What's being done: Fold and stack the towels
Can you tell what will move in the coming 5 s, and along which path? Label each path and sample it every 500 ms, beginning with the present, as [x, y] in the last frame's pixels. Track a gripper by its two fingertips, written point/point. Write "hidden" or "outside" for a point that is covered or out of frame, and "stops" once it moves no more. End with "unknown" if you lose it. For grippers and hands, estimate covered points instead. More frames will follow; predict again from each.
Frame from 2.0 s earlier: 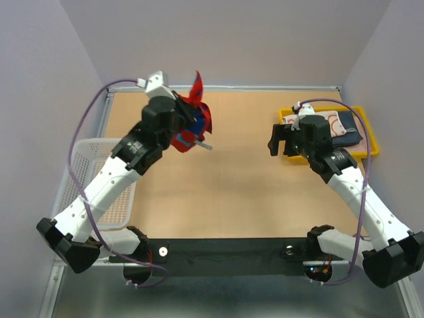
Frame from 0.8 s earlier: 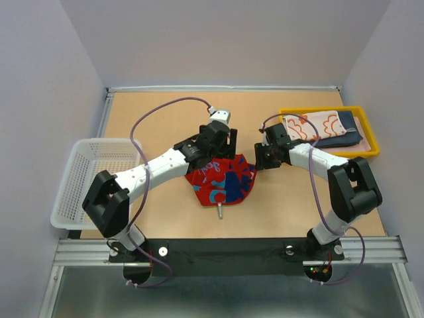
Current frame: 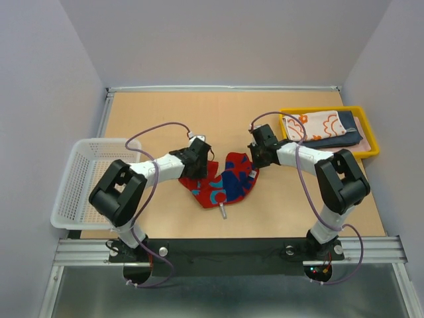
red and blue tiger towel: [222, 182] [224, 183] [223, 183] [223, 184] [222, 185] [221, 188] [220, 190] [220, 191] [220, 191] [220, 179] [221, 118]
robot's left gripper: [192, 175]/[202, 175] [180, 196]/[190, 192] [208, 167]/[227, 168] [225, 167]/[239, 171] [214, 174]/[218, 175] [196, 190]/[211, 190] [209, 145]/[221, 146] [208, 146]/[218, 148] [212, 148]/[217, 149] [211, 148]/[211, 148] [201, 70]/[201, 70]
robot's right gripper: [257, 164]/[257, 164] [270, 158]/[270, 158] [270, 158]/[270, 158] [269, 158]/[269, 158] [269, 158]/[269, 158] [266, 159]/[266, 159] [266, 159]/[266, 159] [265, 158]/[265, 158] [265, 158]/[265, 158] [265, 151]/[265, 151] [271, 78]/[271, 78]

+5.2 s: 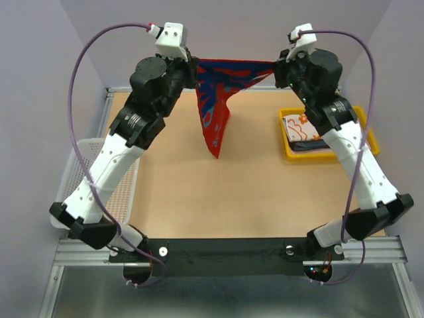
red and blue tiger towel: [221, 94] [234, 108] [227, 144] [223, 148] [222, 151] [222, 157] [222, 163] [223, 166] stops
robot's left gripper: [195, 58]/[195, 58] [190, 81]/[190, 81] [185, 74]/[185, 74] [187, 98]/[187, 98] [189, 107]/[189, 107] [191, 135]/[191, 135] [190, 148]/[190, 148] [192, 160]/[192, 160] [193, 173]/[193, 173] [189, 161]/[189, 161] [189, 185]/[191, 184]
robot's right gripper: [276, 62]/[276, 62] [300, 77]/[300, 77] [277, 72]/[277, 72] [249, 99]/[249, 99] [251, 109]/[251, 109] [255, 130]/[255, 130] [256, 147]/[256, 147] [256, 159]/[256, 159] [254, 174]/[254, 174] [253, 165]/[253, 165] [253, 185]/[256, 185]

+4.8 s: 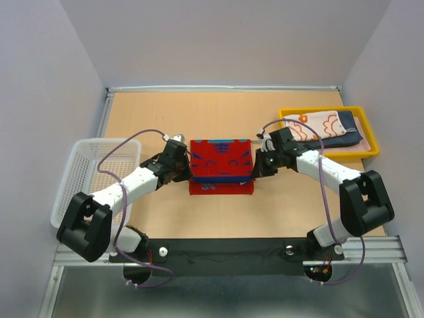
red and blue tiger towel: [221, 166] [220, 169] [219, 170] [221, 172] [218, 178] [217, 179] [220, 176] stops
robot's left gripper: [190, 175]/[190, 175] [181, 185]/[196, 181] [184, 183]/[192, 181] [190, 189]/[195, 188] [185, 187]/[194, 184] [188, 151]/[192, 149] [175, 148]/[191, 144] [167, 137]/[188, 140] [173, 139]/[191, 145] [185, 137]/[196, 143] [188, 145]/[197, 151]
robot's right gripper: [253, 176]/[253, 176] [252, 185]/[260, 185] [244, 190]/[247, 190] [245, 197]/[247, 198] [247, 186]/[250, 186] [229, 150]/[232, 150] [241, 144]/[245, 142] [243, 146]/[248, 142] [242, 148]/[244, 147] stops

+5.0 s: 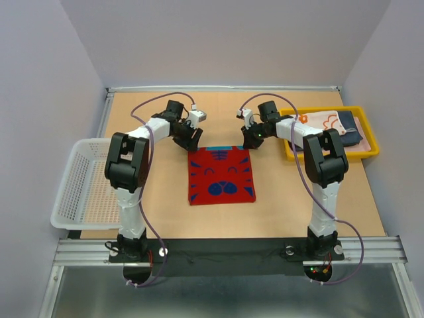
red and blue tiger towel: [221, 176] [221, 176] [221, 176] [221, 176] [222, 175] [224, 170] [225, 168] [226, 174] [226, 178] [227, 181] [227, 183]
robot's left gripper: [188, 145]/[197, 151] [190, 146]/[197, 151] [189, 148]/[195, 152] [190, 150]/[193, 153] [192, 152]/[192, 152] [192, 148]/[192, 148] [192, 147]/[192, 147] [195, 158]/[195, 158] [195, 175]/[195, 175] [195, 184]/[195, 184] [196, 189]/[196, 189]
robot's right gripper: [243, 148]/[243, 148] [243, 148]/[243, 148] [244, 148]/[244, 148] [244, 148]/[244, 148] [245, 147]/[245, 147] [246, 140]/[246, 140] [250, 138]/[250, 138] [255, 153]/[255, 153] [254, 166]/[254, 166] [256, 170]/[256, 170] [255, 172]/[255, 172]

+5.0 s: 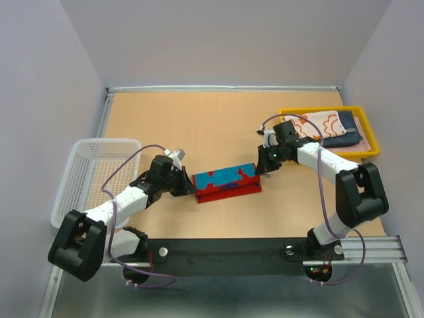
red and blue tiger towel: [227, 183] [228, 184] [228, 184] [223, 180] [220, 178] [220, 178] [220, 178] [220, 178] [220, 176] [220, 173] [220, 171]
robot's left gripper: [196, 190]/[196, 190] [186, 186]/[199, 184] [202, 182]/[210, 181] [199, 190]/[203, 189] [187, 179]/[201, 176] [182, 192]/[194, 189] [187, 192]/[193, 191] [189, 192]/[192, 192] [191, 188]/[191, 188] [191, 167]/[191, 167] [191, 148]/[191, 148]
robot's right gripper: [255, 173]/[255, 173] [252, 173]/[254, 172] [246, 181]/[247, 181] [255, 187]/[258, 187] [253, 180]/[261, 181] [248, 188]/[256, 190] [246, 190]/[252, 192] [249, 191]/[249, 191] [248, 190]/[248, 190] [244, 162]/[244, 162] [248, 149]/[248, 149]

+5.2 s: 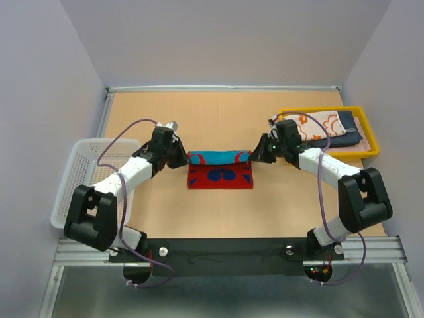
red and blue tiger towel: [220, 170] [219, 174] [220, 176] [220, 177] [219, 176] [218, 175] [215, 174] [211, 172] stops
robot's left gripper: [190, 161]/[190, 161] [188, 180]/[188, 180] [190, 189]/[190, 189] [184, 187]/[191, 185] [195, 172]/[197, 171] [193, 173]/[193, 173] [190, 172]/[190, 172] [184, 157]/[201, 156] [227, 170]/[242, 175] [236, 176]/[248, 182] [234, 180]/[242, 184]
robot's right gripper: [248, 158]/[248, 158] [249, 177]/[249, 177] [252, 186]/[252, 186] [251, 178]/[257, 180] [241, 160]/[246, 162] [243, 165]/[248, 167] [241, 191]/[243, 191] [255, 164]/[267, 166] [273, 164]/[289, 169] [271, 168]/[287, 174] [269, 170]/[285, 176]

